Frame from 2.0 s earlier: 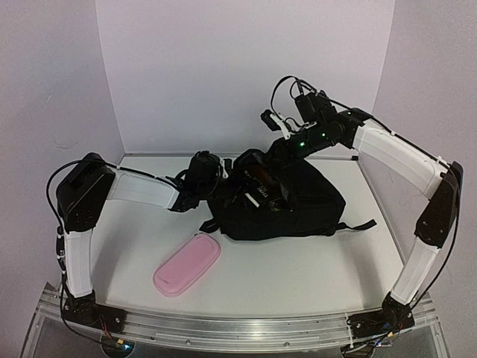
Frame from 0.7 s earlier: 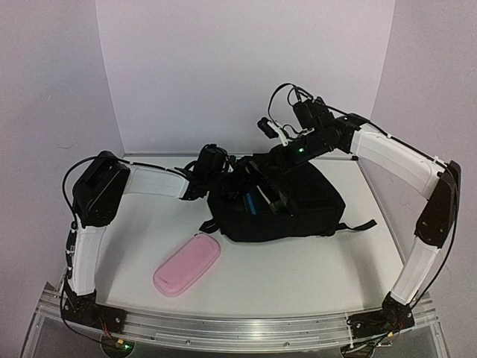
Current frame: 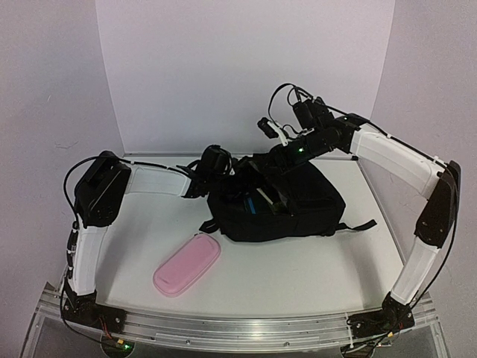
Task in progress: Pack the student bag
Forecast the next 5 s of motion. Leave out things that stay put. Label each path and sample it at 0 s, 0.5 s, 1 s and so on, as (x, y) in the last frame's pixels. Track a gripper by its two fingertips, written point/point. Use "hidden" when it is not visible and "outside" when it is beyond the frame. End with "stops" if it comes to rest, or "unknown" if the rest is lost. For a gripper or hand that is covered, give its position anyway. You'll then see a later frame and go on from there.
left gripper: (260, 180)/(259, 184) (244, 179)/(243, 183) (239, 185)/(238, 188) (234, 190)/(232, 194) (231, 197)/(229, 201) (233, 208)/(229, 214) (234, 219)/(230, 226) (238, 231)/(234, 238) (243, 243)/(241, 248) (266, 228)/(262, 233) (271, 229)/(267, 234)
right gripper: (265, 166)/(267, 169) (261, 169)/(263, 172) (257, 174)/(263, 179) (252, 179)/(264, 185) (256, 185)/(269, 191) (274, 192)/(286, 197) (292, 199)/(302, 203) (303, 200)/(314, 204) (312, 201)/(323, 205) (312, 216)/(323, 219) (312, 220)/(322, 223)

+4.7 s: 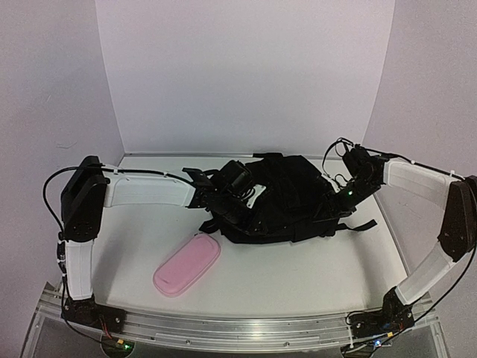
black backpack: (278, 201) (278, 201) (277, 201) (275, 201) (273, 202) (272, 202) (270, 202) (269, 202) (269, 201) stops
left gripper: (268, 229)/(265, 233) (272, 229)/(268, 234) (274, 229)/(271, 234) (275, 228)/(271, 233) (288, 226)/(284, 231) (306, 226)/(304, 232) (303, 223)/(302, 229) (302, 220)/(302, 225) (301, 215)/(302, 220) (300, 212)/(302, 218) (301, 224)/(302, 230)
right gripper: (312, 219)/(323, 222) (311, 221)/(321, 224) (311, 223)/(319, 226) (309, 225)/(316, 228) (305, 228)/(310, 231) (299, 224)/(306, 229) (288, 222)/(298, 229) (285, 222)/(295, 229) (289, 223)/(298, 230) (290, 224)/(298, 231) (281, 219)/(287, 225)

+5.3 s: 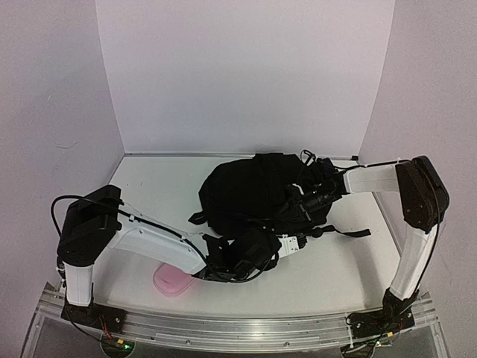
black backpack: (265, 196) (265, 195) (266, 194) (267, 194) (267, 194) (267, 194) (267, 195) (268, 194) (273, 193) (278, 192) (278, 192)
left gripper: (306, 235)/(307, 241) (248, 209)/(238, 222) (261, 207)/(255, 219) (270, 208)/(265, 217) (273, 209)/(269, 217) (275, 212)/(273, 216) (273, 214)/(271, 217) (264, 216)/(262, 219) (253, 218)/(250, 221) (252, 214)/(250, 217) (255, 211)/(252, 214)
right gripper: (277, 216)/(280, 219) (279, 213)/(282, 216) (281, 211)/(283, 215) (282, 210)/(284, 214) (281, 210)/(283, 214) (281, 210)/(283, 214) (284, 207)/(287, 211) (285, 204)/(288, 208) (295, 202)/(297, 205) (302, 193)/(307, 198) (289, 201)/(300, 208)

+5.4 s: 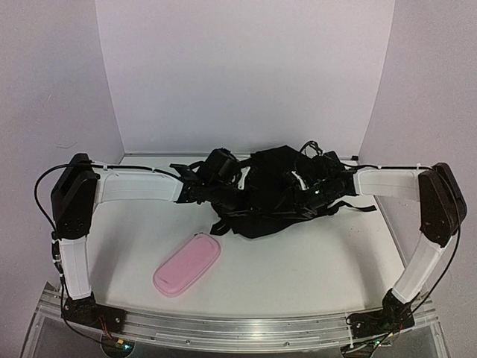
black backpack: (277, 192) (277, 192) (278, 192) (283, 192) (287, 194) stops
left gripper: (257, 207)/(254, 211) (257, 207)/(254, 211) (253, 208)/(250, 211) (239, 200)/(236, 204) (257, 212)/(252, 218) (269, 220)/(263, 226) (275, 222)/(270, 227) (265, 216)/(261, 220) (256, 209)/(252, 214) (277, 210)/(272, 216) (253, 216)/(250, 219)
right gripper: (279, 208)/(294, 217) (280, 208)/(291, 222) (283, 211)/(289, 218) (299, 215)/(302, 218) (305, 216)/(308, 220) (307, 217)/(310, 220) (306, 216)/(309, 220) (305, 215)/(308, 218) (304, 213)/(307, 217) (307, 215)/(310, 219) (309, 214)/(312, 218)

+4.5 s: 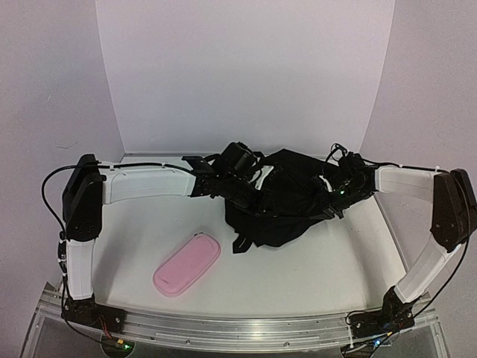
left gripper: (277, 210)/(272, 216) (253, 216)/(250, 219) (252, 210)/(248, 214) (252, 204)/(248, 208) (254, 203)/(250, 207) (253, 202)/(249, 206) (248, 203)/(245, 206) (248, 203)/(244, 207) (263, 208)/(260, 212) (265, 208)/(262, 212) (263, 203)/(260, 207)
right gripper: (307, 215)/(310, 219) (309, 214)/(312, 218) (305, 210)/(310, 213) (301, 205)/(307, 209) (270, 211)/(283, 219) (266, 216)/(280, 223) (275, 217)/(285, 223) (280, 219)/(289, 224) (278, 223)/(289, 227) (274, 222)/(284, 227) (265, 216)/(277, 222)

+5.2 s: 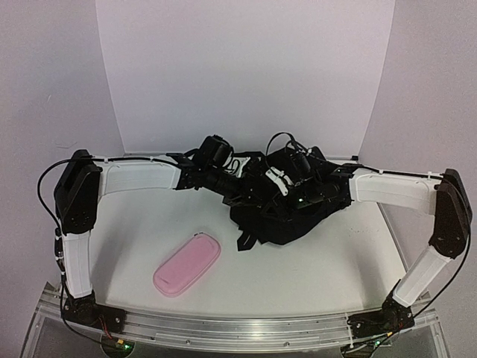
left gripper: (262, 201)/(259, 205) (254, 201)/(251, 204) (219, 190)/(207, 199) (209, 191)/(197, 201) (219, 187)/(207, 197) (229, 183)/(217, 193) (237, 182)/(226, 192) (236, 196)/(227, 207) (236, 197)/(234, 201) (235, 197)/(233, 201) (235, 186)/(229, 193)
right gripper: (262, 213)/(274, 219) (262, 212)/(274, 219) (256, 214)/(268, 221) (228, 200)/(237, 210) (233, 195)/(243, 206) (239, 190)/(249, 203) (242, 189)/(252, 201) (240, 195)/(246, 204) (248, 193)/(257, 206) (246, 207)/(255, 219) (270, 214)/(282, 220)

